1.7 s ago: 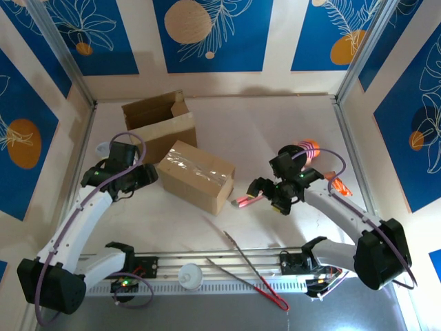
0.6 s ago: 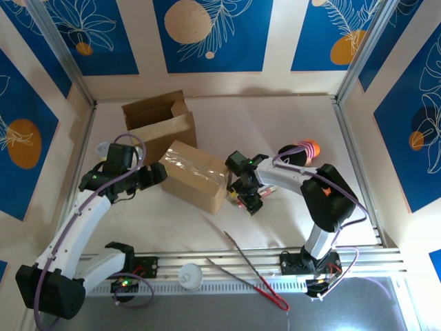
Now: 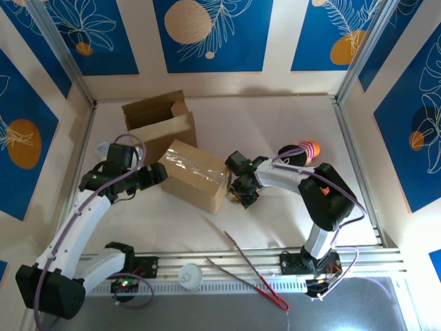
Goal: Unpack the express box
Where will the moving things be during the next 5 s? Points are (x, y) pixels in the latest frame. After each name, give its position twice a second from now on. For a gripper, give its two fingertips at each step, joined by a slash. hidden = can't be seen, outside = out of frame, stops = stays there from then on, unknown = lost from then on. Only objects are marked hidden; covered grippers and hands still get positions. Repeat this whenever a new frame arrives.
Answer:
pink utility knife: (252, 189) (262, 185) (259, 175) (248, 160) (240, 149) (236, 145) (232, 140) (235, 125) (234, 126) stops
robot's left gripper: (143, 183)/(163, 174) (145, 183)/(165, 174) (166, 158)/(184, 154) (225, 155)/(241, 154) (229, 147)/(243, 146) (240, 144)/(240, 144) (235, 133)/(236, 133) (240, 115)/(241, 115) (239, 116)/(239, 116) (236, 116)/(237, 116) (235, 115)/(235, 115)
robot's right gripper: (237, 197)/(244, 205) (243, 200)/(248, 205) (258, 184)/(265, 185) (245, 173)/(252, 171) (240, 175)/(246, 173) (237, 174)/(243, 173) (251, 150)/(261, 149) (238, 140)/(240, 136) (226, 133)/(228, 132) (228, 129)/(229, 129) (227, 129)/(227, 129)

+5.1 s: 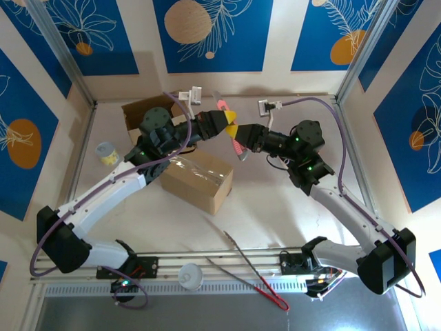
pink utility knife: (230, 126) (237, 115) (222, 124) (207, 138) (199, 145) (192, 152) stops
robot's left gripper: (235, 116)/(235, 115) (199, 124)/(209, 123) (156, 173)/(166, 169) (153, 177)/(161, 170) (156, 170)/(163, 163) (155, 168)/(162, 161) (155, 168)/(166, 156) (158, 165)/(169, 153) (159, 168)/(167, 158) stops
robot's right gripper: (226, 129)/(226, 129) (237, 121)/(238, 121) (219, 123)/(222, 121) (201, 146)/(204, 142) (190, 155)/(193, 152) (190, 160)/(192, 157) stops

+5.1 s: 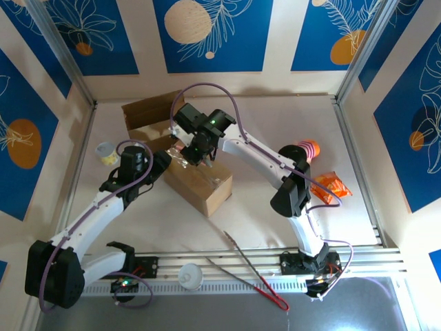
pink utility knife: (190, 154) (189, 154) (188, 156) (188, 158) (189, 161) (192, 163) (195, 166) (200, 168) (207, 173) (214, 181) (220, 189)
robot's right gripper: (191, 159)/(194, 156) (190, 160)/(193, 157) (190, 161)/(193, 158) (190, 164)/(193, 161) (192, 168)/(195, 165) (195, 171)/(198, 168) (200, 174)/(203, 171) (204, 176)/(207, 173) (213, 182)/(216, 179) (219, 189)/(222, 186) (224, 198)/(228, 195)

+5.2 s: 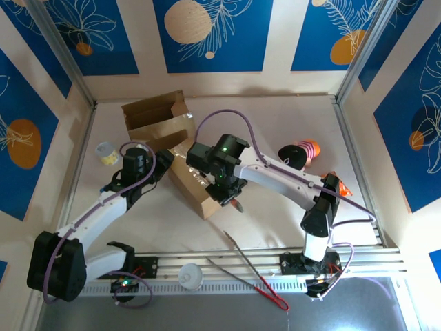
pink utility knife: (223, 192) (227, 202) (238, 210) (261, 190) (252, 197) (250, 186) (248, 176) (248, 169) (253, 172) (259, 176) (263, 180)
robot's left gripper: (165, 165)/(171, 156) (166, 165)/(173, 156) (168, 165)/(175, 155) (163, 133)/(172, 126) (164, 140)/(170, 138) (164, 143)/(169, 142) (160, 162)/(166, 160) (153, 179)/(163, 176) (133, 170)/(154, 164) (156, 159)/(179, 154) (174, 155)/(195, 151)
robot's right gripper: (226, 202)/(230, 199) (229, 212)/(232, 209) (237, 217)/(241, 215) (256, 192)/(261, 190) (252, 200)/(256, 200) (241, 198)/(245, 198) (246, 178)/(250, 178) (242, 175)/(246, 175) (257, 169)/(261, 169) (264, 176)/(268, 176) (258, 184)/(262, 185)

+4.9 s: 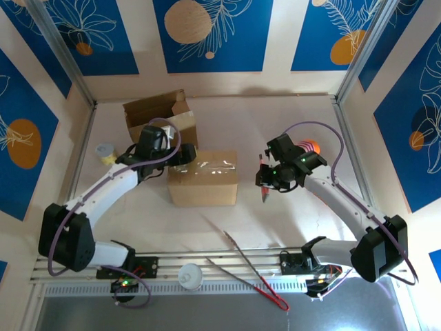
pink utility knife: (263, 179) (264, 185) (264, 188) (263, 189) (263, 188) (258, 196) (254, 203) (254, 200) (253, 196) stops
robot's left gripper: (172, 157)/(193, 153) (183, 143)/(203, 141) (171, 143)/(193, 142) (170, 153)/(193, 152) stops
robot's right gripper: (259, 182)/(263, 183) (258, 189)/(261, 190) (259, 192)/(263, 193) (259, 192)/(262, 193) (258, 192)/(262, 193) (254, 195)/(258, 196) (247, 212)/(249, 213) (248, 202)/(251, 203) (246, 199)/(249, 200) stops

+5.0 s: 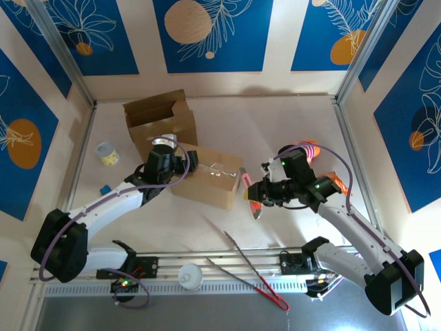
pink utility knife: (252, 194) (251, 194) (251, 194) (249, 195) (246, 198) (243, 203) (241, 204) (247, 202) (254, 199) (254, 198) (247, 201)
robot's right gripper: (245, 197)/(248, 198) (245, 197)/(247, 198) (245, 197)/(247, 198) (242, 199)/(244, 200) (239, 203)/(242, 204) (236, 208)/(238, 209) (234, 209)/(236, 210) (232, 213)/(234, 214) (246, 204)/(248, 206) (246, 204)/(248, 206) (240, 206)/(242, 208)

